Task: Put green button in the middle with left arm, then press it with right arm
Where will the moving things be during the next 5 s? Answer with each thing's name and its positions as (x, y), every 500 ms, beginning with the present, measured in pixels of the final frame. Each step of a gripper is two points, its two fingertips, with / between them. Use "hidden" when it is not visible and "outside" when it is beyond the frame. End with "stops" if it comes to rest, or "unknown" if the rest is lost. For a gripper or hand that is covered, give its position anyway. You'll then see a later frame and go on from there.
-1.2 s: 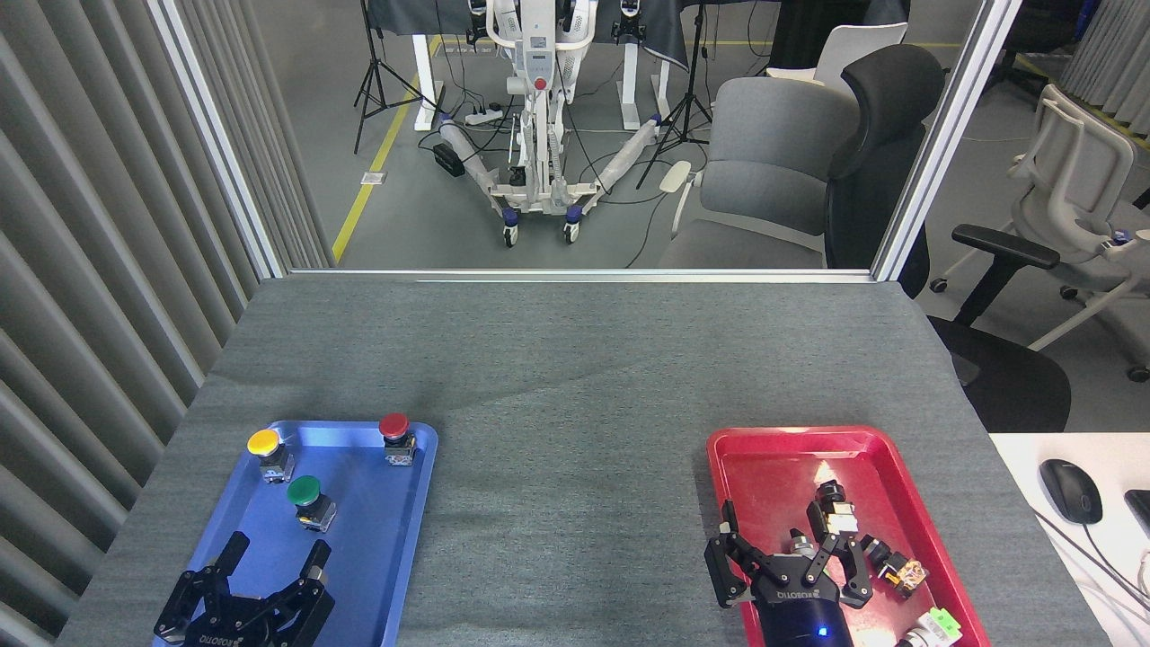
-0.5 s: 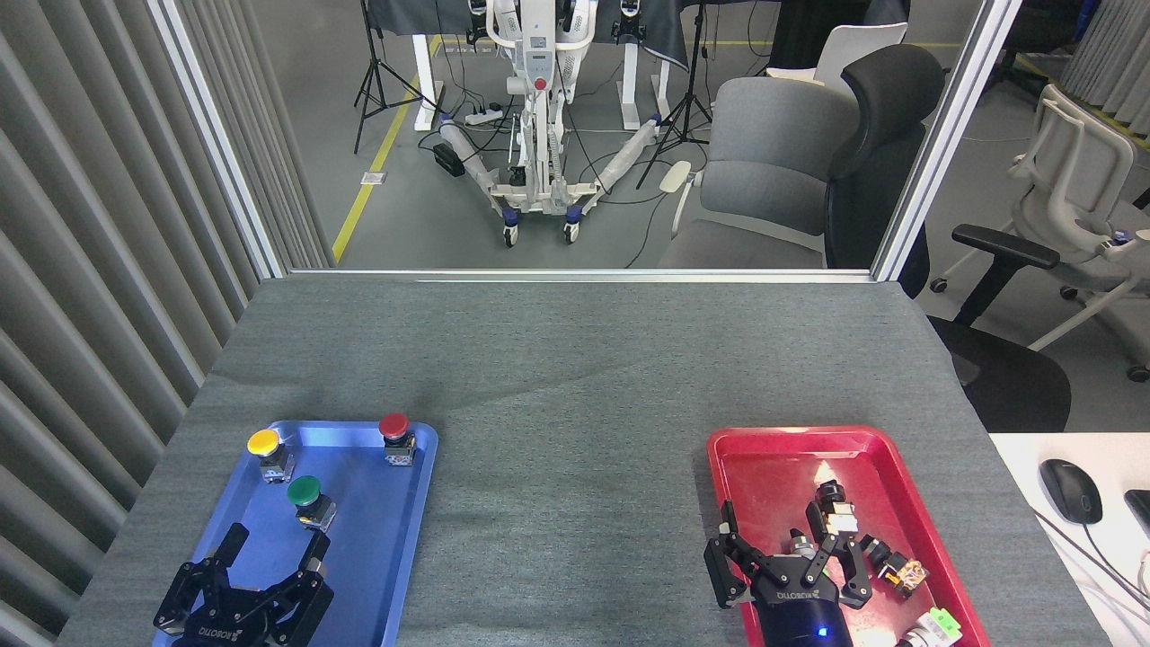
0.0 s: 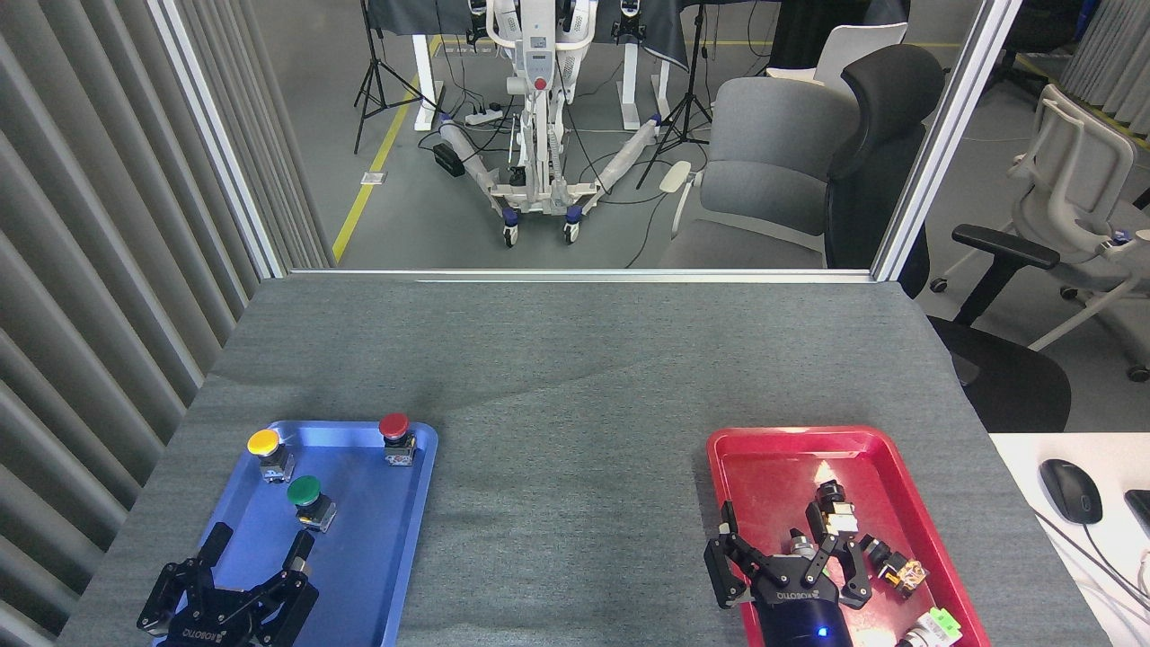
robot's left gripper: (225, 519)/(300, 525) (227, 519)/(301, 525) (231, 519)/(305, 526) (235, 525)/(308, 530) (261, 525)/(333, 535) (266, 533)/(336, 541) (266, 534)/(336, 542) (267, 522)/(336, 532) (265, 506)/(332, 510) (267, 494)/(327, 494) (309, 495)/(330, 496)

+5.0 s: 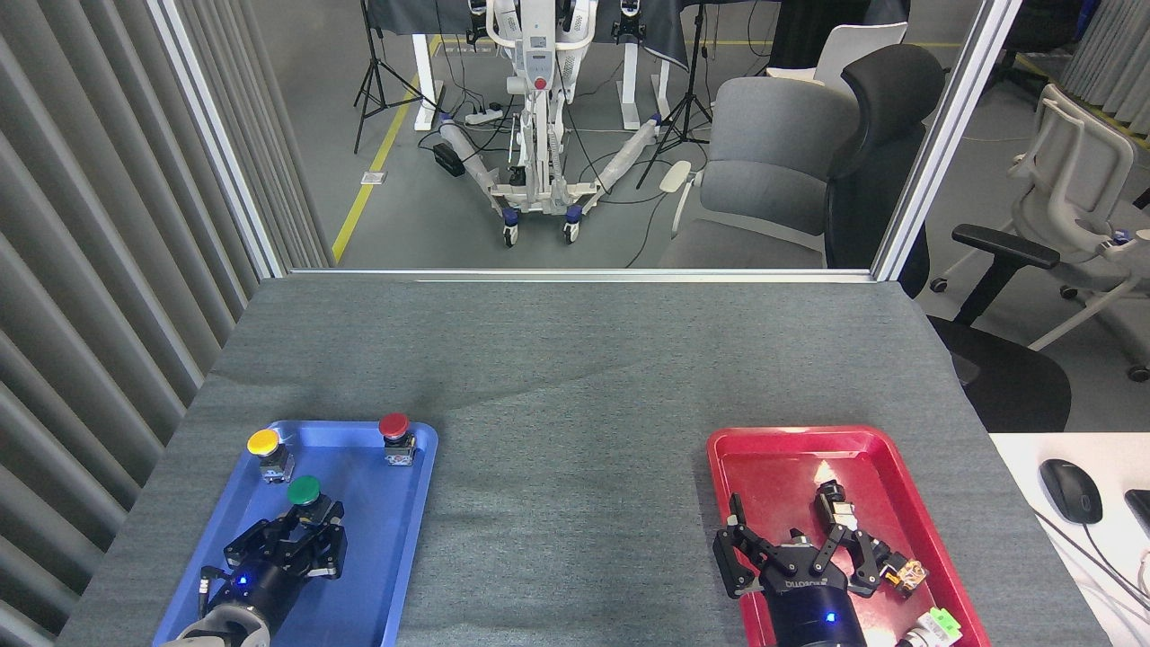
green push button: (311, 503) (327, 471) (515, 475) (601, 512) (601, 530) (598, 530) (600, 530) hidden hidden (602, 530) (602, 530)
robot's left gripper: (312, 495)/(330, 496) (331, 480)/(331, 480) (544, 448)/(544, 448) (618, 515)/(618, 515) (577, 502)/(628, 544) (571, 512)/(625, 556) (310, 481)/(378, 496) (232, 488)/(306, 498) (223, 490)/(297, 497) (175, 502)/(252, 501) (130, 523)/(210, 515)
robot's right gripper: (816, 499)/(738, 500) (824, 499)/(745, 501) (829, 501)/(751, 504) (826, 500)/(759, 502) (752, 492)/(743, 494) (685, 482)/(685, 482) (594, 498)/(594, 498) (590, 524)/(590, 524) (621, 470)/(566, 489) (789, 496)/(711, 492) (847, 509)/(766, 499)

